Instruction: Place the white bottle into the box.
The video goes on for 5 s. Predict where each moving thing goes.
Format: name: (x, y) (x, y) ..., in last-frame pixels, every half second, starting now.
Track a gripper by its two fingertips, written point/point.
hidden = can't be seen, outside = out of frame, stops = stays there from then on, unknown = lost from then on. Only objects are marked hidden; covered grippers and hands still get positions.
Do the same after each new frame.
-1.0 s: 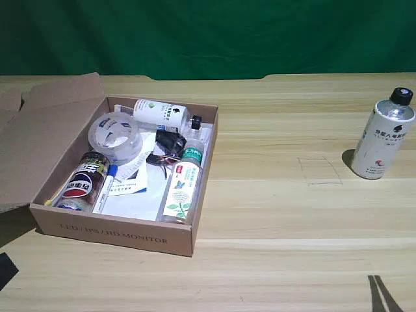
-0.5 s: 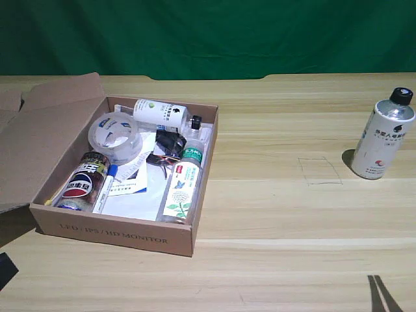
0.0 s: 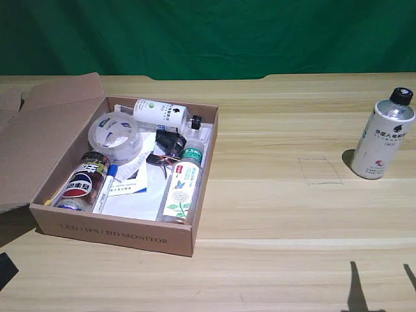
white bottle with black cap: (382, 136) (382, 136) (382, 136) (382, 136) (382, 136) (382, 136) (381, 134) (367, 119) (279, 99) (180, 111) (147, 140)
black robot gripper: outside outside (390, 121)/(415, 126) (374, 113)/(415, 118) (366, 119)/(415, 124) (362, 119)/(415, 122) (358, 126)/(400, 129) (348, 116)/(386, 114) (265, 106)/(297, 91) (164, 126)/(196, 103) (129, 155)/(163, 130)

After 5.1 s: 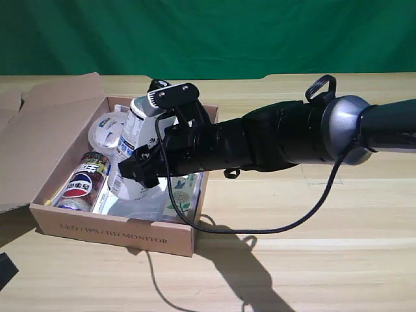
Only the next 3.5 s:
white bottle with black cap: (142, 144) (135, 161) (128, 177) (127, 181) stops
black robot gripper: (124, 159)/(158, 135) (169, 99)/(204, 78) (215, 39)/(250, 21) outside outside outside outside outside

